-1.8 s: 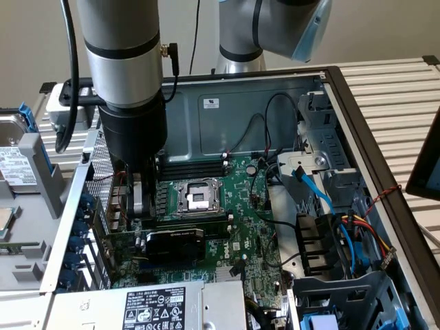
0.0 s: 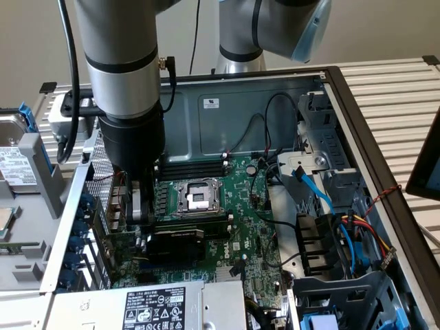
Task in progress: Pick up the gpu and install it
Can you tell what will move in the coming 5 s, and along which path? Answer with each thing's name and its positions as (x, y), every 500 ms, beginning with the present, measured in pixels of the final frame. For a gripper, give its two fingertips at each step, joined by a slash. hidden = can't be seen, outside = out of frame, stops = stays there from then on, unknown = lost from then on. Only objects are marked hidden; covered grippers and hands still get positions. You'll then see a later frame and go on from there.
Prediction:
gripper: (156, 244)/(156, 245) (155, 244)/(155, 245) (157, 235)/(157, 235) (168, 234)/(168, 234) (175, 233)/(175, 234) (179, 235)/(179, 235) (181, 236)/(181, 236) (182, 240)/(182, 240) (180, 242)/(180, 242) stops

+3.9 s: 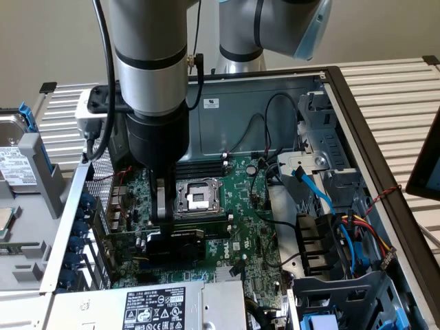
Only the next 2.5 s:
gripper: (180, 241)/(180, 242) (180, 243)/(180, 244) (180, 245)/(180, 245) (177, 241)/(177, 241) (172, 228)/(172, 228) (166, 219)/(166, 219)

